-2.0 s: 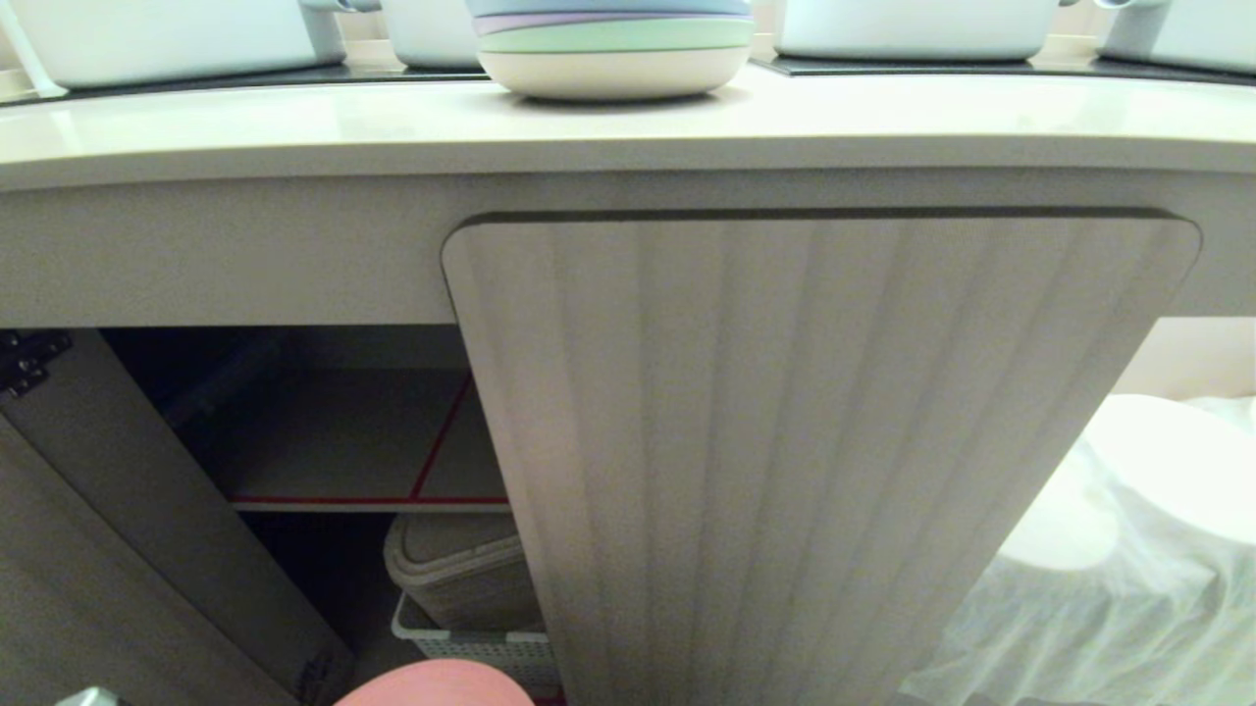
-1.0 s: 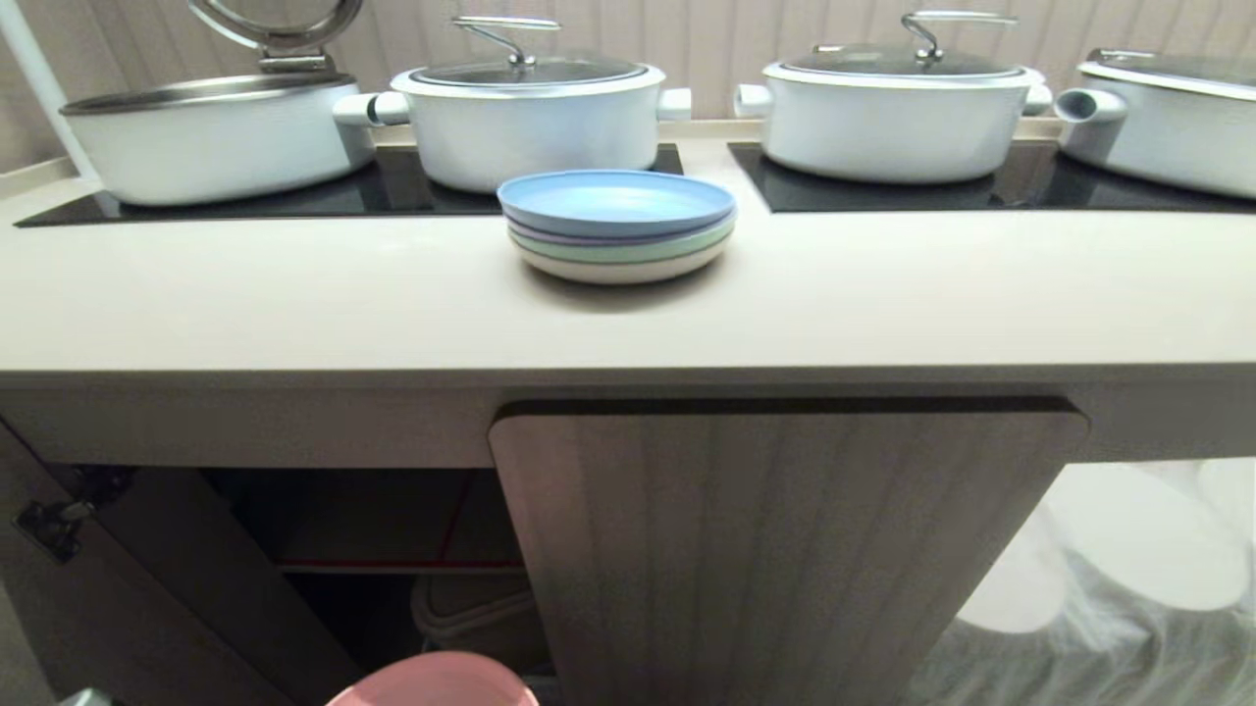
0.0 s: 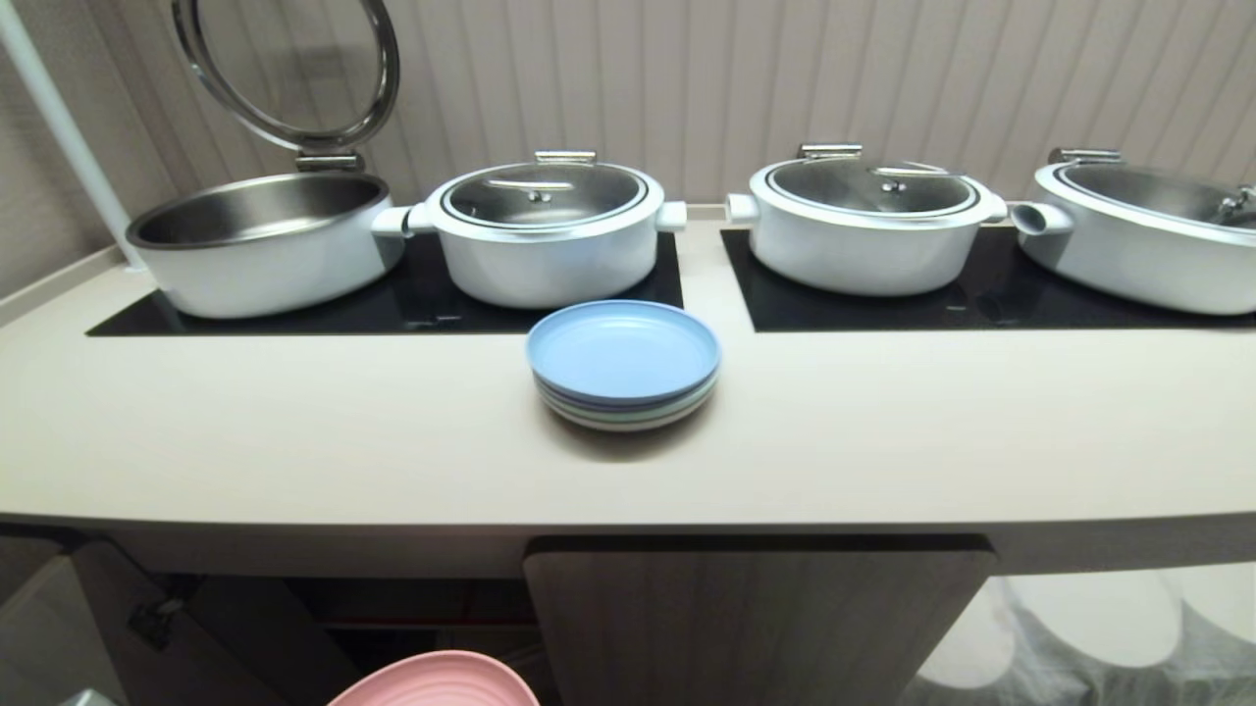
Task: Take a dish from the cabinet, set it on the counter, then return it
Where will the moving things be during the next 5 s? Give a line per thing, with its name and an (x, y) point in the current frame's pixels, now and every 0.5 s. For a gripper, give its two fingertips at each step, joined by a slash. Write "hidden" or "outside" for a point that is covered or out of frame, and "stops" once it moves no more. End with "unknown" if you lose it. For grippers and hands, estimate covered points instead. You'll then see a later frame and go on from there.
pink plate: (434, 692) (434, 692) (434, 692) (432, 690) (423, 672) (404, 610) (384, 548) (405, 478) (408, 458) (400, 462) (391, 470)
robot's left gripper: outside outside outside outside outside (242, 678)/(248, 674) (240, 577)/(246, 573) (290, 493)/(295, 489) (310, 479)/(315, 476) (274, 489)/(278, 486) (274, 505)/(279, 501)

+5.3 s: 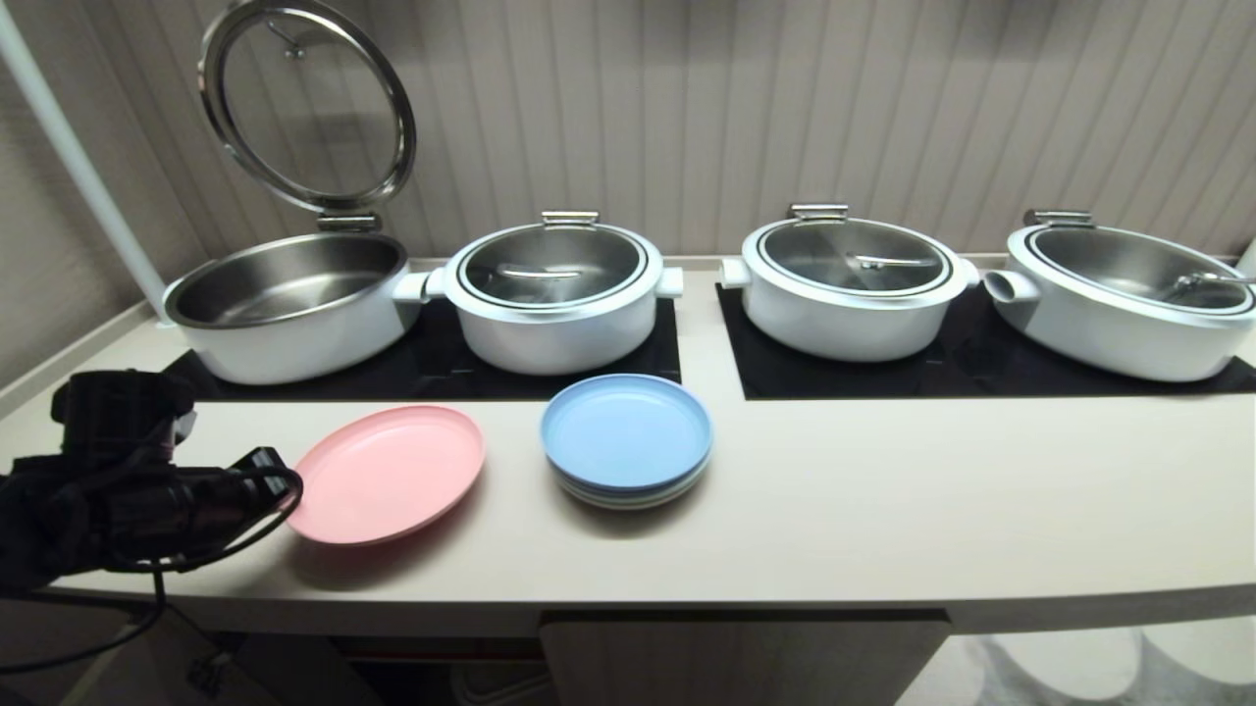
robot's left gripper: (279, 500)/(284, 497) (287, 511)/(292, 508) (289, 514)/(293, 511) (283, 517)/(299, 505) (259, 528)/(317, 484) (242, 515)/(316, 460) (230, 497)/(314, 445) (210, 477)/(303, 436) (206, 461)/(265, 437) (191, 461)/(194, 460) (153, 539)/(156, 539)

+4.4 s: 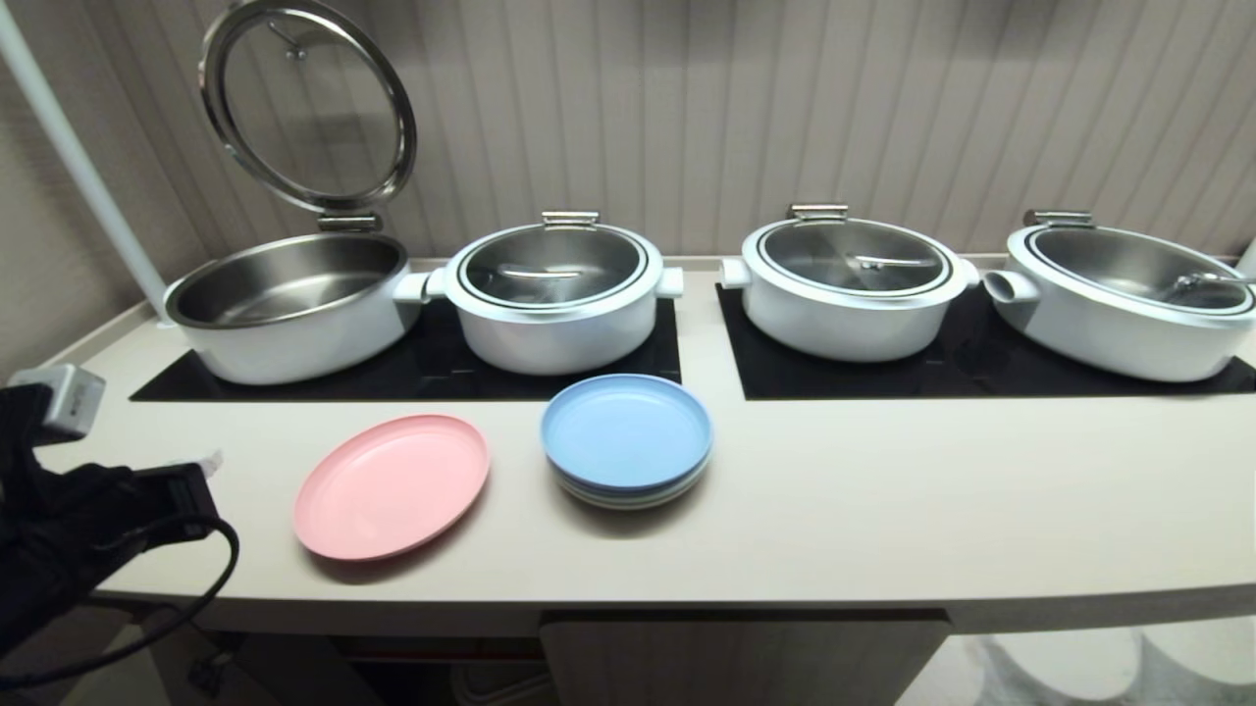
robot's left gripper: (201, 456)/(204, 455) (161, 526)/(165, 525) (133, 602)/(138, 602) outside outside outside outside outside outside outside (1, 704)/(6, 704)

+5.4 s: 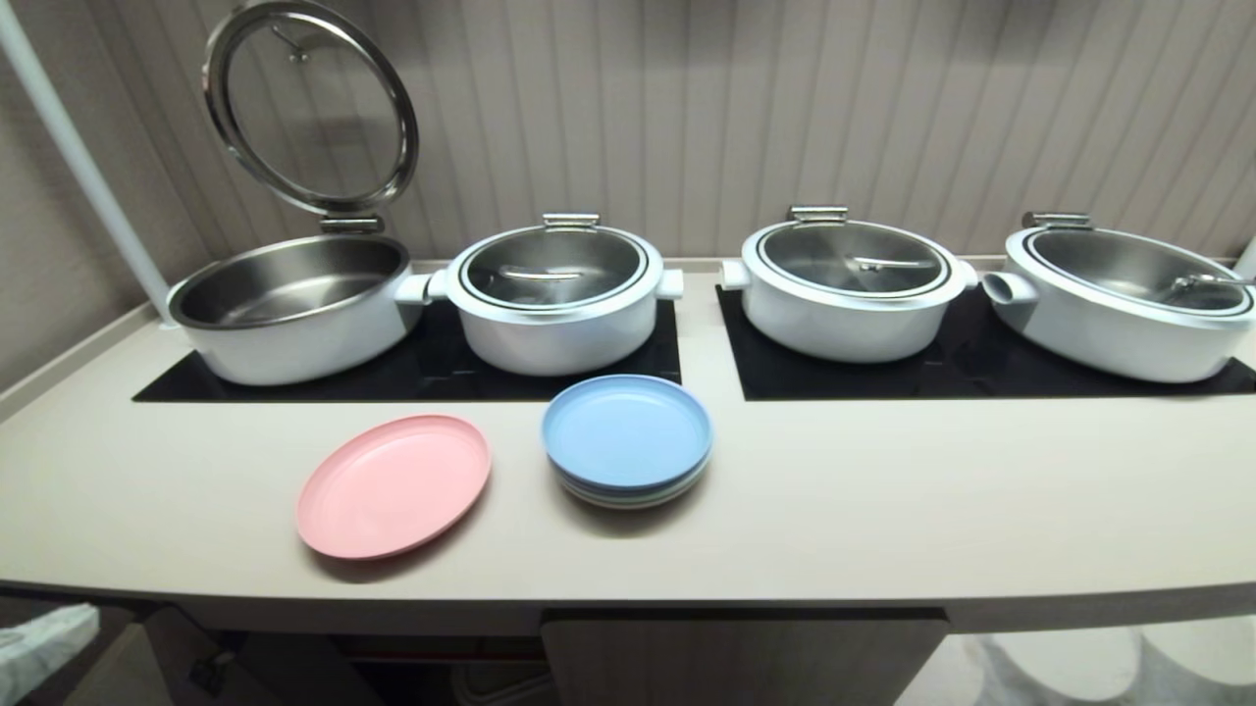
robot's left gripper: (71, 610)/(75, 611) (164, 563)/(168, 563) (211, 529)/(215, 528) (229, 518)/(264, 513) (244, 506)/(319, 495) (237, 495)/(327, 487) (227, 499)/(322, 490) (242, 491)/(335, 481) (248, 499)/(340, 489) stops

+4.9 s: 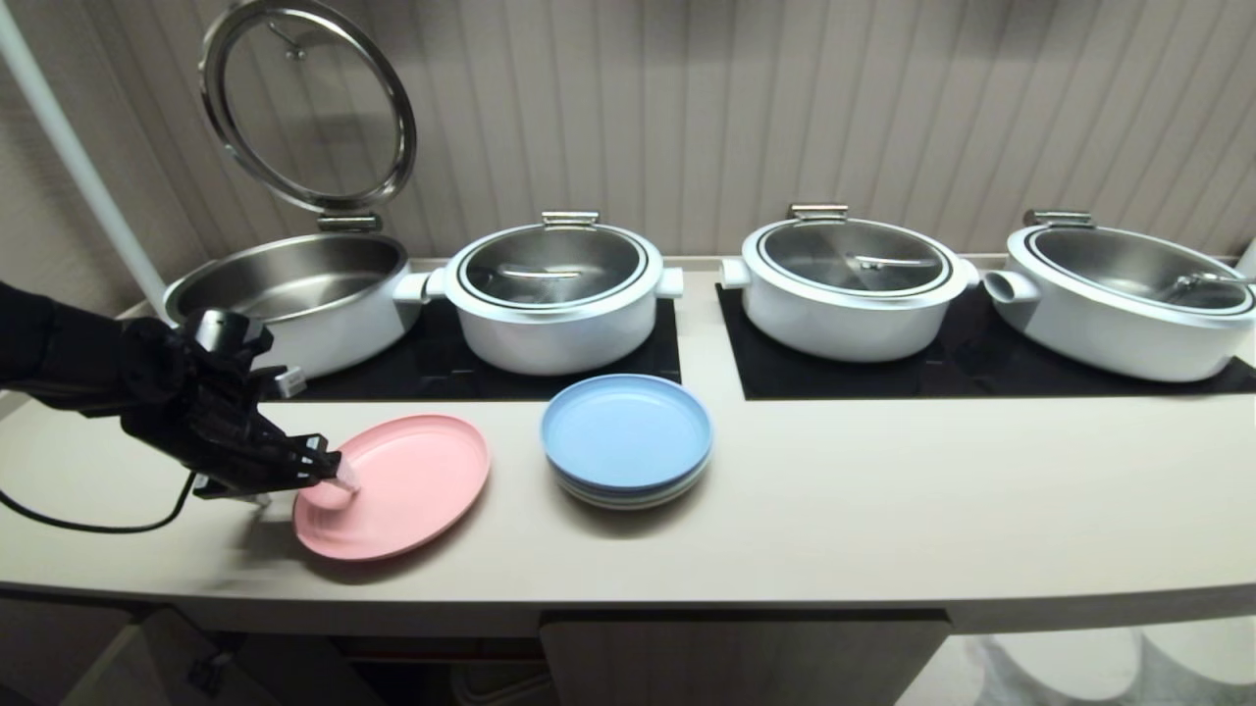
pink plate: (392, 486) (392, 486) (389, 476) (392, 484) (394, 504) (387, 543) (381, 572) (383, 582) (384, 603) (384, 624) (391, 649)
robot's left gripper: (253, 500)/(344, 491) (271, 496)/(331, 490) (296, 490)/(305, 489) (293, 499)/(302, 498) (292, 507)/(298, 506) (275, 552)/(281, 551) (262, 582)/(267, 580) (264, 591)/(269, 588) (265, 608)/(270, 605) (255, 639)/(261, 636) (247, 678)/(253, 675)

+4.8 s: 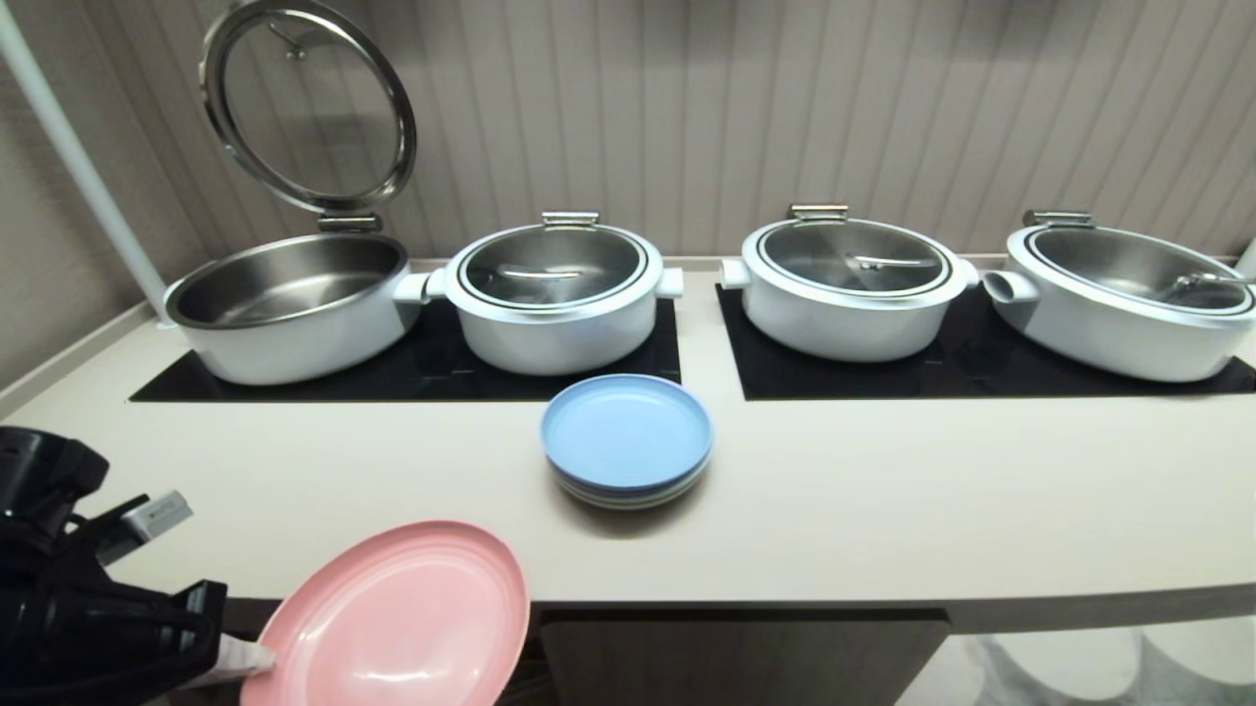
pink plate: (387, 637) (397, 666) (414, 688) (424, 704) hidden hidden hidden hidden hidden hidden hidden
robot's left gripper: (251, 663)/(257, 660) outside outside outside outside outside outside outside stops

